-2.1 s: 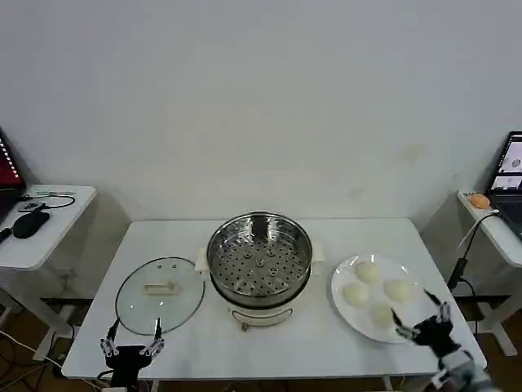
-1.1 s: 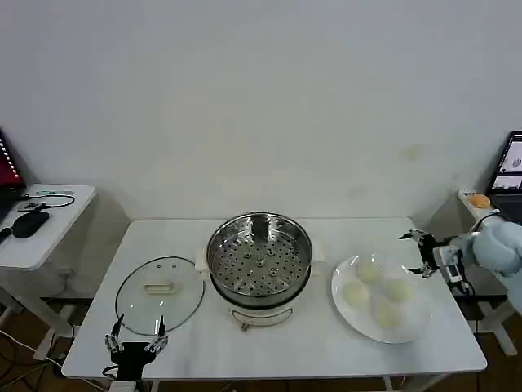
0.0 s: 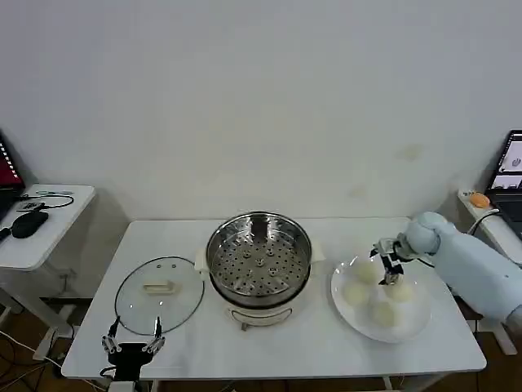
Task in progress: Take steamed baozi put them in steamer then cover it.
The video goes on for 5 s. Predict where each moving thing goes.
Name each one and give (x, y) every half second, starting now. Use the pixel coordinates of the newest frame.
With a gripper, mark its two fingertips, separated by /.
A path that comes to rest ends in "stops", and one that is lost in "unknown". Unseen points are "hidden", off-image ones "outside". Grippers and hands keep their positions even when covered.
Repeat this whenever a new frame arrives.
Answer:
white baozi: (368, 271) (368, 271) (369, 268) (350, 253) (313, 240) (275, 227) (261, 231) (257, 234) stops
robot's left gripper: (125, 311)/(159, 312) (124, 311)/(158, 311) (125, 310)/(160, 311) (125, 307)/(160, 308) (119, 308)/(155, 308) (111, 309)/(147, 309) (106, 309)/(143, 309) (105, 309)/(142, 309) (109, 307)/(145, 307) (123, 295)/(159, 297) (136, 295)/(170, 299)
robot's right gripper: (374, 285)/(367, 262) (370, 282)/(365, 266) (373, 275)/(368, 259) (365, 232)/(359, 215) (308, 213)/(298, 196) (274, 233)/(260, 221) (269, 238)/(253, 231) (266, 239)/(243, 232) (268, 225)/(244, 215) (329, 211)/(312, 190) (378, 252)/(368, 226)

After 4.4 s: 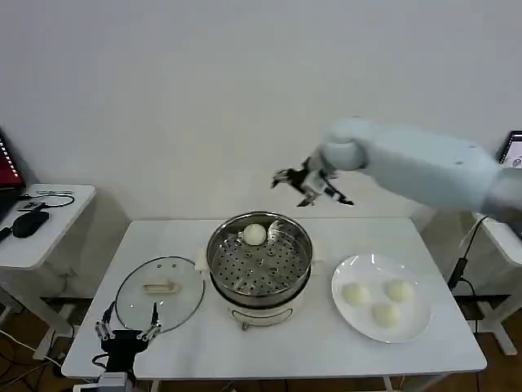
white baozi: (356, 294) (356, 294) (356, 294) (356, 294) (356, 294) (356, 294) (356, 294) (355, 293) (362, 266) (318, 233) (273, 222)
robot's left gripper: (120, 297)/(156, 298) (134, 294)/(169, 299) (136, 296)/(171, 301) (135, 298)/(169, 303) (137, 298)/(171, 303) (135, 298)/(169, 303) (134, 299)/(168, 303) (133, 298)/(167, 303) (133, 296)/(167, 301) (130, 295)/(164, 299) (124, 293)/(159, 296)
robot's right gripper: (313, 208)/(293, 189) (372, 243)/(361, 217) (386, 278)/(372, 253) (382, 289)/(367, 265) (375, 299)/(362, 275) (360, 302)/(350, 278) (354, 305)/(347, 285) (358, 304)/(352, 285) (359, 269)/(353, 250) (320, 226)/(315, 205) (258, 238)/(253, 218)

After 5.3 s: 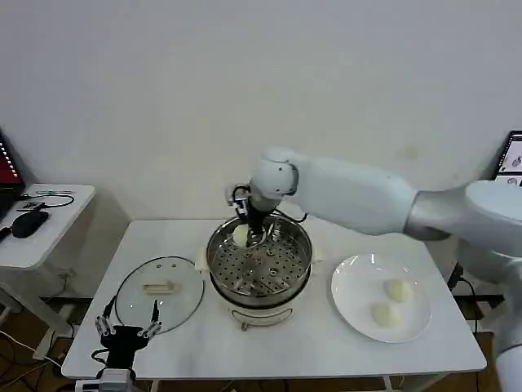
white baozi: (244, 235) (235, 251) (232, 256) stops
robot's right gripper: (240, 252)/(235, 232) (232, 265)/(228, 245) (232, 270)/(227, 245) (256, 250)/(248, 225) (332, 254)/(322, 227) (399, 300)/(387, 271) (414, 321)/(401, 293) (402, 327)/(391, 300) (394, 328)/(386, 301) (389, 324)/(382, 303) (391, 324)/(386, 305)

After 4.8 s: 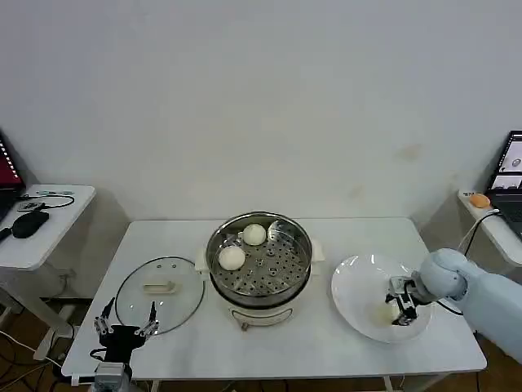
white baozi: (387, 313) (391, 301) (385, 272) (347, 238) (286, 232) (259, 260) (259, 278) stops
robot's left gripper: (119, 293)/(154, 297) (119, 292)/(154, 296) (113, 291)/(149, 294) (107, 291)/(144, 293) (95, 294)/(133, 296) (87, 294)/(126, 295) (84, 295)/(123, 295) (85, 296)/(124, 297) (88, 293)/(127, 294) (97, 286)/(134, 289) (106, 283)/(142, 287)
robot's right gripper: (389, 325)/(384, 306) (393, 319)/(387, 301) (389, 279)/(384, 260) (342, 230)/(336, 212) (287, 246)/(276, 229) (266, 272)/(251, 258) (268, 285)/(251, 275) (274, 287)/(248, 274) (278, 267)/(254, 251) (354, 241)/(339, 217) (410, 279)/(401, 252)

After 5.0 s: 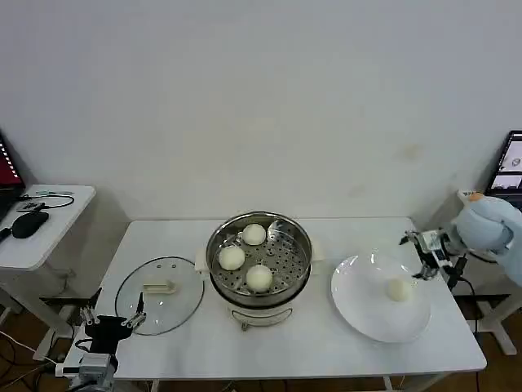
white baozi: (399, 290) (399, 290) (399, 290) (398, 289) (396, 287) (392, 256) (362, 242) (316, 238) (279, 237) (280, 245) (282, 250)
robot's left gripper: (106, 283)/(142, 287) (103, 288)/(139, 292) (100, 289)/(136, 293) (97, 291)/(133, 294) (96, 291)/(133, 294) (99, 287)/(135, 291) (100, 282)/(137, 287) (96, 278)/(133, 282) (93, 279)/(130, 283) stops
robot's right gripper: (410, 279)/(401, 252) (417, 301)/(411, 275) (405, 302)/(400, 277) (399, 303)/(395, 281) (397, 297)/(394, 280) (397, 275)/(395, 256) (353, 232)/(350, 211) (292, 239)/(290, 218) (280, 254)/(279, 234) (280, 260)/(280, 240) (282, 260)/(281, 235)

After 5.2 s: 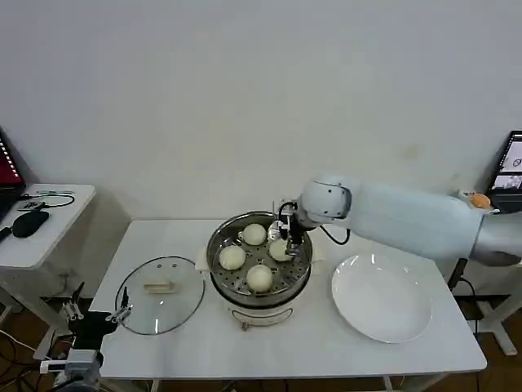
glass lid with cream handle: (160, 296) (160, 296) (160, 296) (160, 296) (160, 296) (160, 296) (160, 296) (160, 294) (158, 292) (150, 285) (140, 277)
robot's left gripper: (89, 278)/(126, 282) (91, 279)/(128, 282) (94, 280)/(130, 283) (101, 269)/(133, 279) (132, 262)/(148, 279) (152, 271)/(160, 289) (158, 269)/(163, 287) (165, 269)/(166, 271) (164, 272)/(164, 272) (161, 269)/(161, 269) (137, 246)/(137, 246)
robot's right gripper: (282, 251)/(281, 225) (288, 233)/(293, 205) (298, 203)/(319, 179) (397, 224)/(430, 215) (426, 273)/(461, 272) (436, 288)/(471, 290) (434, 295)/(469, 297) (430, 298)/(464, 301) (429, 298)/(464, 300) (427, 295)/(462, 297) (426, 294)/(461, 295)

